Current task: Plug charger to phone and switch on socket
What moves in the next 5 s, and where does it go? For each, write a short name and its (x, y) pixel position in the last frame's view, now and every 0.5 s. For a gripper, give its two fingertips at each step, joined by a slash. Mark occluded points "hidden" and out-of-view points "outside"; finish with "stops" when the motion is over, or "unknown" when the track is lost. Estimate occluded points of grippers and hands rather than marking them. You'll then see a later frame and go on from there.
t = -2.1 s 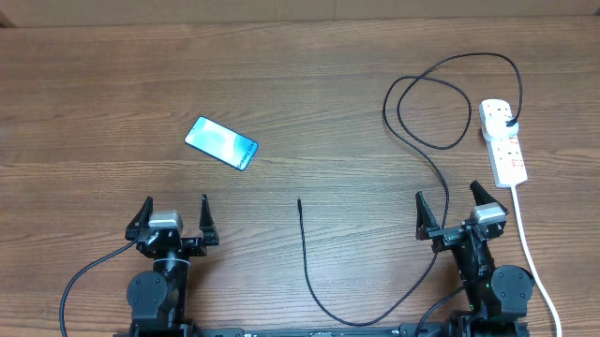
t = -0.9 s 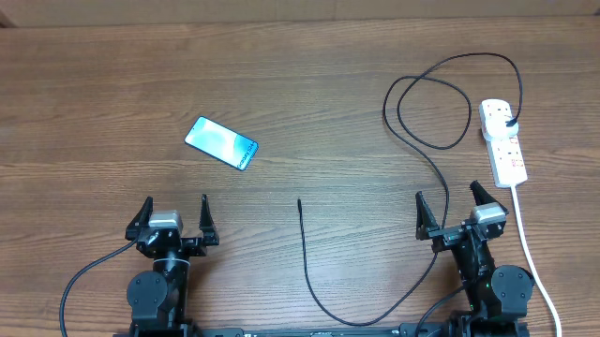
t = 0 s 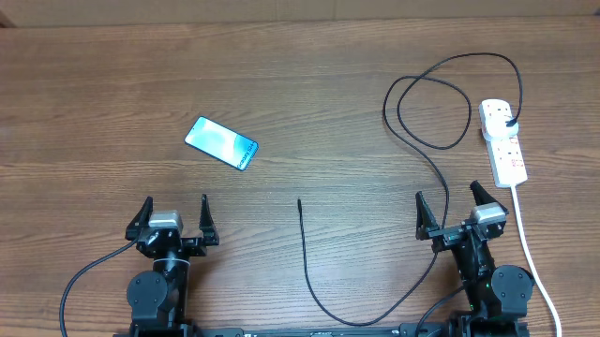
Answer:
robot's left gripper: (153, 199)/(204, 197) (153, 199)/(204, 197) (153, 199)/(204, 197) (153, 199)/(204, 197) (152, 199)/(203, 197) (142, 197)/(197, 194) (133, 175)/(190, 172) (134, 136)/(189, 128) (168, 141)/(217, 136) (161, 152)/(206, 131) (171, 131)/(213, 102)

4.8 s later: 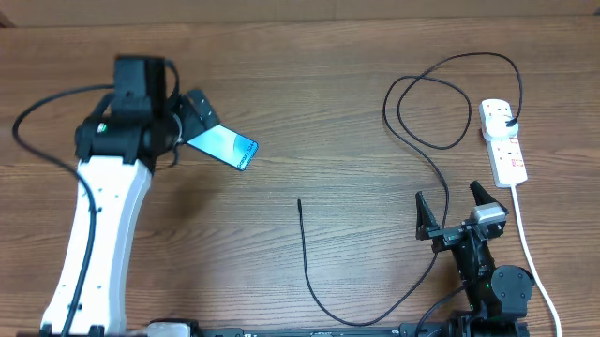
robot's left gripper: (162, 137)/(206, 111) (181, 144)/(213, 106) (186, 146)/(214, 106) (190, 143)/(214, 101) (198, 149)/(222, 112) (204, 154)/(227, 120) (205, 156)/(228, 121) (209, 155)/(232, 121) (210, 164)/(233, 131) stops

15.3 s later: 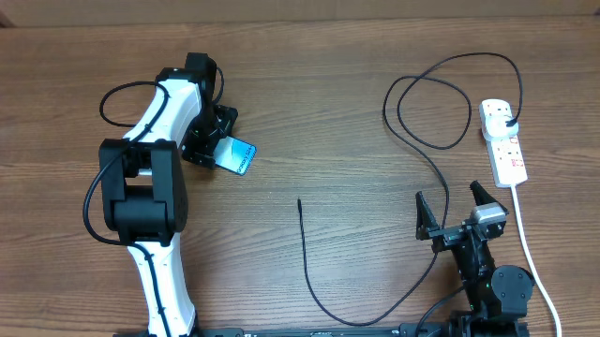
smartphone with blue screen: (219, 150) (219, 150) (219, 150) (219, 150) (219, 150) (219, 150) (219, 150) (219, 150) (221, 148) (225, 140) (234, 125)
robot's left gripper: (211, 168)/(227, 133) (211, 168)/(227, 133) (211, 168)/(227, 134) (211, 166)/(227, 134) (212, 164)/(226, 136) (213, 163)/(226, 137) (213, 163)/(225, 137) (213, 163)/(225, 137) (214, 162)/(226, 136) (218, 151)/(230, 125) (229, 133)/(241, 105)

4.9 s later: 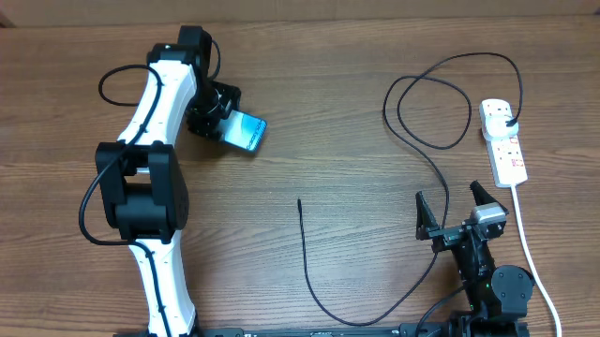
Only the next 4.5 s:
smartphone with blue screen: (231, 126) (248, 118) (265, 109) (281, 103) (290, 97) stops
robot's left gripper: (225, 137)/(237, 110) (247, 129)/(258, 100) (266, 124)/(276, 92) (279, 117)/(287, 84) (287, 110)/(292, 74) stops

